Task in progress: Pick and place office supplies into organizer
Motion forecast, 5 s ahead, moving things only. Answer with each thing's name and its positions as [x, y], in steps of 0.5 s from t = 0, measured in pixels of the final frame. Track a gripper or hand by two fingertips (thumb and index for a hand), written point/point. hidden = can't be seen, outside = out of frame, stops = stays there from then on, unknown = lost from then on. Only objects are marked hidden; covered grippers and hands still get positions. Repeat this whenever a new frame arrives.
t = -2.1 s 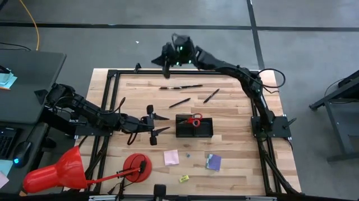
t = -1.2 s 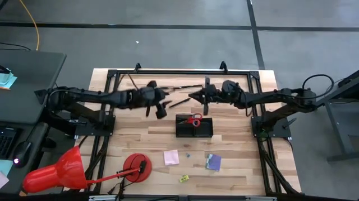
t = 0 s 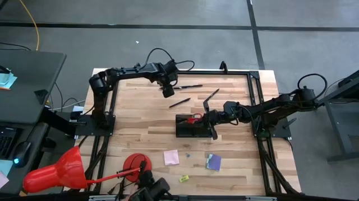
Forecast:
human hand: outside [129, 190]/[127, 185] [130, 193]/[128, 187] [132, 190]/[131, 185] [134, 189]/[133, 183] [135, 189]/[134, 182] [136, 189]/[135, 182] [137, 188]/[137, 181] [141, 183]/[138, 178] [145, 178]/[144, 170] [142, 176]/[140, 168]
robot's left gripper: [167, 81]/[168, 86] [161, 80]/[163, 85] [157, 86]/[159, 90] [162, 86]/[163, 91] [160, 85]/[162, 90] [161, 85]/[162, 88] [163, 86]/[163, 86] [165, 88]/[165, 89] [163, 81]/[163, 86] [171, 74]/[171, 79] [168, 76]/[168, 81]

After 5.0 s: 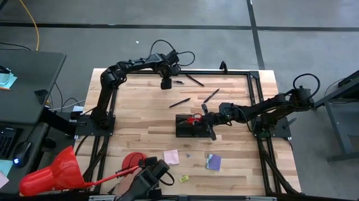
black pen with silver band: [173, 81] [173, 81] [173, 83] [172, 83] hidden hidden hidden hidden [173, 91] [185, 97] [191, 97]
human hand: [142, 176]/[140, 168] [142, 176]/[140, 169] [142, 178]/[140, 171] [144, 184]/[142, 177] [142, 188]/[140, 182] [139, 193]/[136, 188] outside outside outside outside outside
robot's left gripper: [168, 76]/[168, 81] [168, 76]/[169, 81] [166, 78]/[167, 83] [168, 85]/[168, 85] [164, 86]/[164, 86] [160, 84]/[160, 84] [160, 85]/[160, 85] [161, 83]/[161, 84] [163, 91]/[163, 91] [178, 100]/[178, 100] [186, 102]/[186, 103]
robot's right gripper: [192, 127]/[192, 127] [192, 127]/[192, 127] [191, 127]/[191, 127] [192, 127]/[192, 127] [192, 127]/[192, 127] [192, 127]/[192, 127] [191, 117]/[191, 117] [194, 123]/[194, 123] [198, 121]/[198, 117] [199, 112]/[200, 104] [199, 115]/[199, 110]

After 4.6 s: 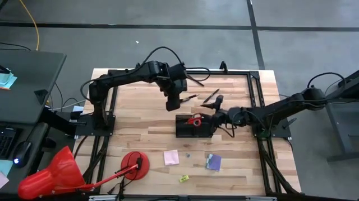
black pen with silver band: [187, 99] [192, 97] [194, 96] [194, 97] [194, 97] [194, 97] [197, 96] [200, 93] [205, 99] [210, 108] [198, 122]
robot's left gripper: [179, 100]/[179, 101] [187, 102]/[187, 102] [185, 102]/[185, 102] [185, 103]/[185, 103] [185, 104]/[185, 104] [186, 103]/[186, 103] [187, 105]/[187, 105] [183, 100]/[184, 103] [190, 100]/[189, 105] [187, 105]/[186, 108] [177, 106]/[176, 109]
robot's right gripper: [199, 113]/[200, 106] [199, 113]/[199, 109] [196, 110]/[195, 107] [194, 105]/[194, 103] [194, 101]/[192, 99] [193, 100]/[192, 97] [194, 96]/[194, 96] [204, 90]/[204, 90] [206, 96]/[207, 95] [209, 108]/[210, 107] [195, 121]/[195, 120]

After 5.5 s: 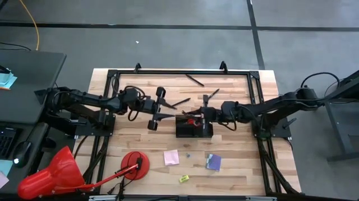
black pen with silver band: [189, 117] [187, 117] [186, 116] [185, 115] [185, 115] [183, 119] [177, 128] [161, 132] stops
robot's left gripper: [177, 110]/[176, 116] [178, 105]/[176, 115] [177, 104]/[175, 115] [185, 104]/[183, 114] [185, 108]/[184, 111] [185, 109]/[185, 110] [185, 110]/[185, 110] [184, 114]/[184, 115] [175, 139]/[175, 139] [164, 127]/[164, 128] [155, 119]/[155, 119]
robot's right gripper: [185, 116]/[185, 115] [183, 115]/[183, 114] [181, 114]/[181, 113] [181, 114]/[180, 113] [181, 114]/[180, 114] [181, 118]/[181, 114] [181, 116]/[181, 114] [183, 125]/[183, 122] [186, 133]/[186, 130] [180, 131]/[179, 127] [168, 135]/[168, 131]

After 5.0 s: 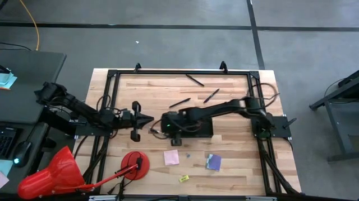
black pen with silver band: [160, 132] [160, 132] [160, 132] [160, 132] [159, 133] [159, 133] [158, 131] [165, 129] [172, 127] [179, 131] [183, 135]
robot's left gripper: [154, 118]/[154, 119] [148, 116]/[148, 117] [148, 116]/[147, 117] [147, 116]/[147, 117] [147, 116]/[147, 117] [148, 117]/[148, 117] [148, 117]/[148, 117] [148, 118]/[148, 118] [149, 114]/[149, 119] stops
robot's right gripper: [167, 136]/[166, 132] [166, 134]/[166, 130] [165, 135]/[165, 131] [164, 136]/[165, 132] [165, 136]/[165, 132] [164, 132]/[164, 132] [163, 131]/[163, 131] [172, 130]/[172, 130] [177, 130]/[177, 130] [187, 127]/[187, 127] [184, 145]/[184, 145]

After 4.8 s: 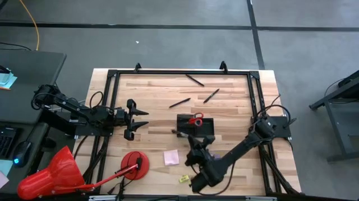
black pen with silver band: [184, 135] [180, 136] [177, 137] [174, 137] [173, 136] [173, 135] stops
robot's left gripper: [149, 114]/[148, 122] [149, 114]/[149, 122] [147, 125]/[145, 133] [159, 125]/[158, 133] [166, 136]/[163, 144] [165, 134]/[163, 142] [169, 136]/[166, 144] [171, 135]/[169, 143] [171, 137]/[170, 139] stops
robot's right gripper: [189, 137]/[189, 137] [176, 151]/[176, 151] [179, 143]/[179, 143] [175, 139]/[175, 139] [175, 139]/[175, 139] [173, 136]/[173, 136] [173, 134]/[173, 134] [173, 135]/[173, 135] [173, 136]/[173, 136] [173, 135]/[173, 135] [173, 135]/[173, 130]

